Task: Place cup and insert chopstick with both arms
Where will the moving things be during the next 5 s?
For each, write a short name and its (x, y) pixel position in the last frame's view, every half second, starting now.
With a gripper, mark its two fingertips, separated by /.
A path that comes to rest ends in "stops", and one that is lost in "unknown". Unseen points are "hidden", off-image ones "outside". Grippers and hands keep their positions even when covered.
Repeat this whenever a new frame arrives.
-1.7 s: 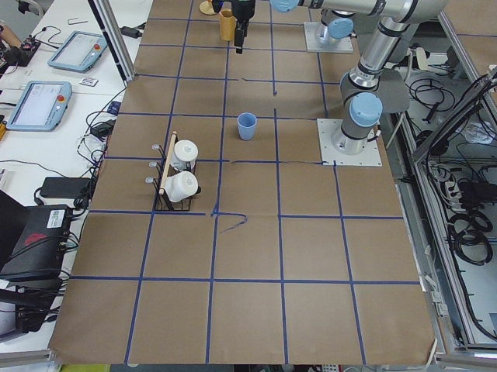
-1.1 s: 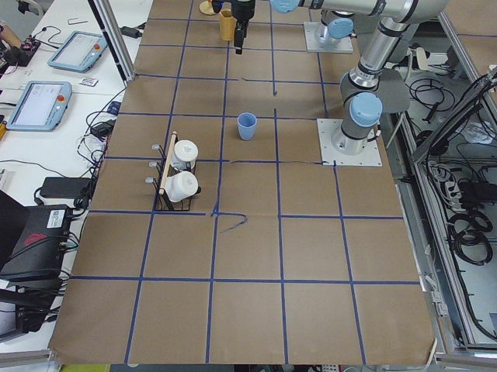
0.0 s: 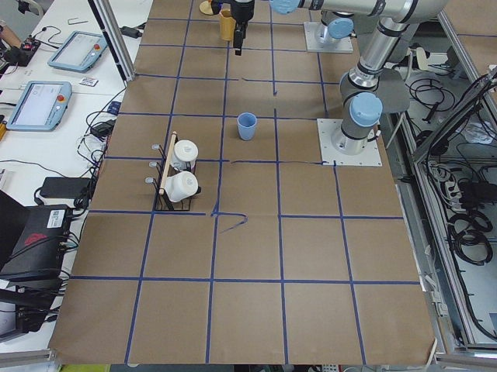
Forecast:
light blue cup: (247, 126) (247, 126) (247, 126) (247, 126) (247, 126) (247, 126) (247, 127) (245, 124) (228, 98) (211, 73) (213, 69)
robot's left gripper: (238, 56)/(242, 41) (238, 56)/(242, 41) (239, 56)/(242, 41) (239, 56)/(242, 41) (237, 61)/(241, 46) (237, 98)/(241, 84) (247, 125)/(249, 113) (247, 123)/(248, 120) (232, 102)/(232, 102) (210, 69)/(210, 68) (215, 63)/(215, 62)
robot's right gripper: outside outside outside outside outside outside (217, 4)/outside (215, 11)/(215, 4) (215, 9)/(215, 6) stops

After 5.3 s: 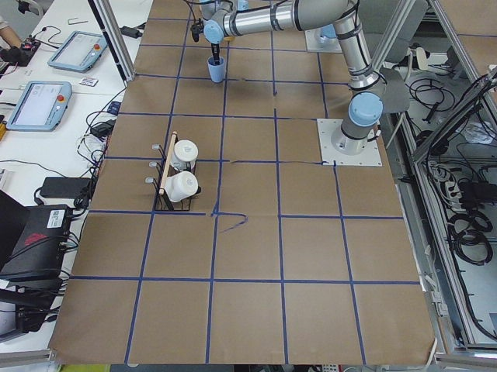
pink chopstick: hidden hidden hidden hidden (213, 7) (210, 22) (208, 28) (208, 36) (208, 45) (211, 56) (211, 56)
robot's left gripper: (218, 65)/(217, 60) (215, 58)/(215, 45) (246, 35)/(245, 22) (241, 44)/(242, 30) (233, 55)/(233, 39) (234, 54)/(235, 38) (236, 53)/(238, 37) stops
robot's right gripper: (214, 6)/(214, 5) outside outside outside outside (203, 7)/(203, 6) (201, 12)/(202, 11) (200, 19)/(200, 18) (202, 25)/(202, 24) (205, 26)/(207, 20) (214, 16)/(217, 6)

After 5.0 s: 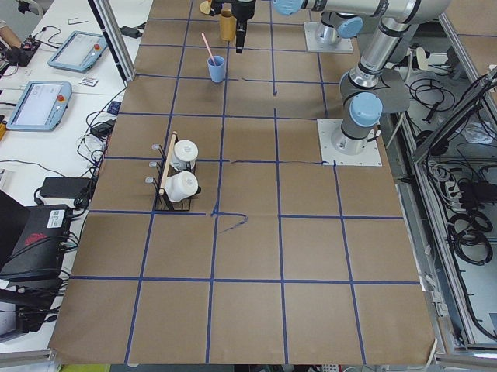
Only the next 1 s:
robot's right gripper: (214, 16)/(217, 6) outside outside

